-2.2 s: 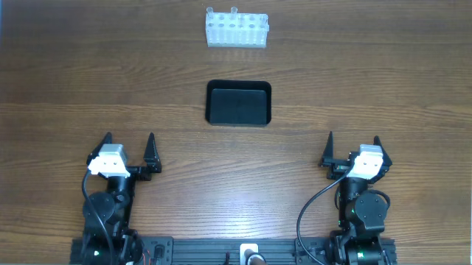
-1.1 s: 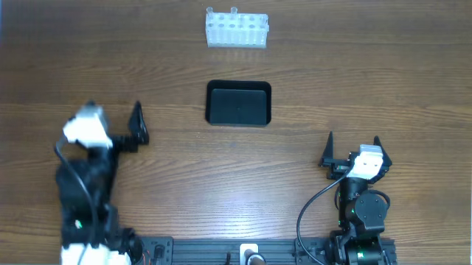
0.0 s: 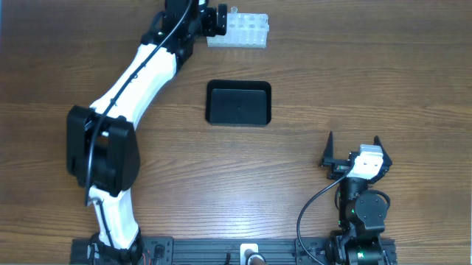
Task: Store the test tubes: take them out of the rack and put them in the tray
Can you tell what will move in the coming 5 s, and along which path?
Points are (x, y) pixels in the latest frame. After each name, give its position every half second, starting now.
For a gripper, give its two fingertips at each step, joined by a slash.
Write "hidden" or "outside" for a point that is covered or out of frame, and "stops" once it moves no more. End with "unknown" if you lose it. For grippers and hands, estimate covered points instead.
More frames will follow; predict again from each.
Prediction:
robot's left gripper: (189, 3)/(224, 7) outside/(224, 1) (196, 4)/(219, 6) (199, 4)/(216, 5) (204, 3)/(217, 4) (209, 5)/(217, 5) (211, 5)/(216, 5) (212, 5)/(216, 5) outside (217, 27)/(221, 27) (220, 72)/(224, 72)

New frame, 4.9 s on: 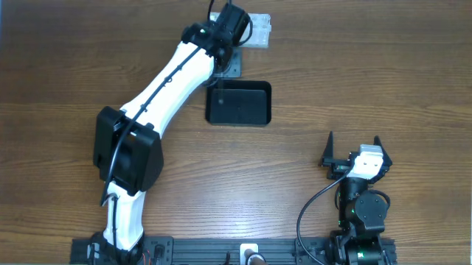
clear test tube: (221, 87) (218, 98) (218, 104) (218, 105) (223, 106) stops
robot's left gripper: (221, 68)/(225, 68) (218, 79)/(222, 80) (218, 86)/(222, 86) (215, 86)/(224, 86) (218, 43)/(236, 43) outside outside (223, 2)/(244, 8) (228, 3)/(240, 7) (232, 5)/(240, 7) (234, 6)/(238, 7)

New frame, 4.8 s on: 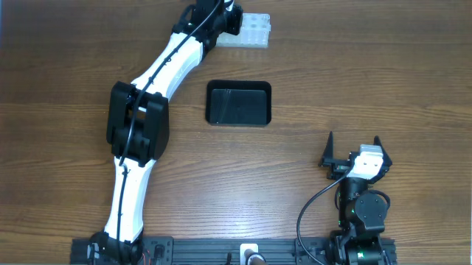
clear test tube: (224, 106) (224, 106) (224, 106) (224, 106) (224, 106) (224, 106) (224, 106) (226, 107) (234, 114) (237, 116) (237, 116)
clear test tube: hidden hidden hidden (212, 48) (214, 65) (217, 94) (216, 102) stops
robot's left gripper: (234, 6)/(238, 7) (235, 5)/(238, 7) outside outside (214, 66)/(218, 65) (220, 79)/(224, 79) (216, 82)/(220, 83) (214, 86)/(221, 86) (212, 73)/(229, 73) outside outside

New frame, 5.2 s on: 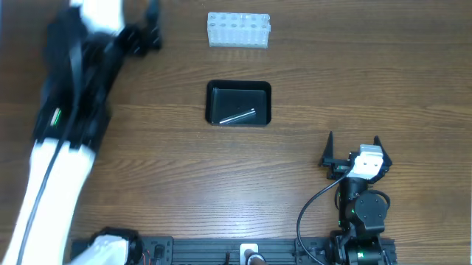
robot's left gripper: outside (90, 110)/(138, 115) (110, 126)/(151, 132) (118, 131)/(157, 136) stops
robot's right gripper: (333, 133)/(375, 137) (333, 133)/(375, 137) (333, 133)/(375, 137) (333, 133)/(375, 137) (333, 133)/(375, 137) (333, 133)/(375, 137) (333, 133)/(375, 137) (338, 126)/(380, 131) (316, 90)/(355, 89) (245, 59)/(278, 51) (218, 29)/(252, 24)

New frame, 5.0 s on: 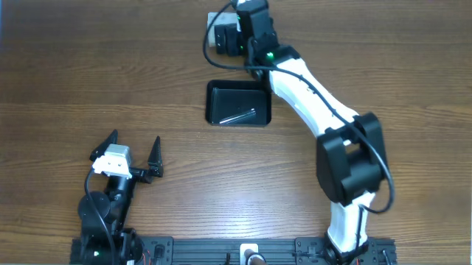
robot's right gripper: (218, 29)/(252, 24) (219, 20)/(251, 19) (228, 19)/(251, 18) (233, 20)/(249, 19) (236, 18)/(248, 18) (239, 17)/(250, 16) (241, 17)/(248, 17) (243, 16)/(247, 16) (240, 10)/(244, 9) outside (232, 59)/(233, 59)

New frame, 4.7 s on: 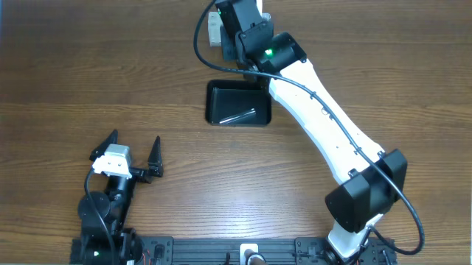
clear test tube: hidden (231, 88) (229, 97) stops
robot's right gripper: (241, 31)/(243, 31) (228, 71)/(231, 70) (226, 82)/(230, 82) (223, 89)/(235, 88) (224, 67)/(244, 65) (233, 8)/(267, 6) (249, 12)/(278, 13) (256, 14)/(276, 15) (262, 14)/(272, 15) stops

